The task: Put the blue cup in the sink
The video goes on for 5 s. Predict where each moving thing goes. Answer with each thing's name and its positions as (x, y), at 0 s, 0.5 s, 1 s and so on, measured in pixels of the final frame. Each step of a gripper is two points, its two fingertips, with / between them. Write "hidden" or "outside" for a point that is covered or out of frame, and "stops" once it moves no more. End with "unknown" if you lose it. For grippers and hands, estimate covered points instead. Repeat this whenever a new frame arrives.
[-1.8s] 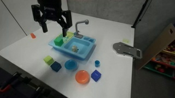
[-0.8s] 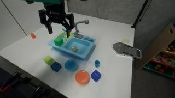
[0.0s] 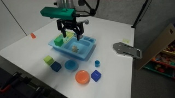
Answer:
small blue cup: (97, 64) (97, 64) (97, 64) (97, 64) (97, 64) (97, 64) (97, 64) (97, 64) (97, 64) (97, 60) (97, 56)
gripper: (78, 40)/(66, 38) (85, 45)/(75, 41) (93, 52)/(84, 46) (98, 57)/(90, 51) (100, 62)/(93, 54) (100, 65)/(94, 58) (101, 65)/(94, 58) (100, 65)/(94, 58) (100, 65)/(94, 59) (100, 64)/(97, 61) (101, 58)/(98, 56)

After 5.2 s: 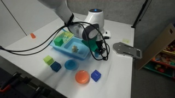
small blue cup: (97, 54) (94, 44) (92, 40) (90, 39) (85, 35) (79, 35) (77, 39) (77, 42) (78, 44) stops
gripper: (100, 55)/(97, 52) (97, 44)/(94, 42) (95, 40)/(92, 38) (94, 40)/(91, 38) (88, 35)/(85, 34) (81, 34)/(78, 33) (80, 40)/(77, 38) (80, 42)/(78, 41) (81, 44)/(78, 43) (83, 43)/(76, 41) (84, 37)/(76, 35)

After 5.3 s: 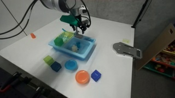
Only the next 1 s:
gripper: (83, 34)/(75, 31) (81, 28)/(71, 25) (78, 22)/(67, 19)

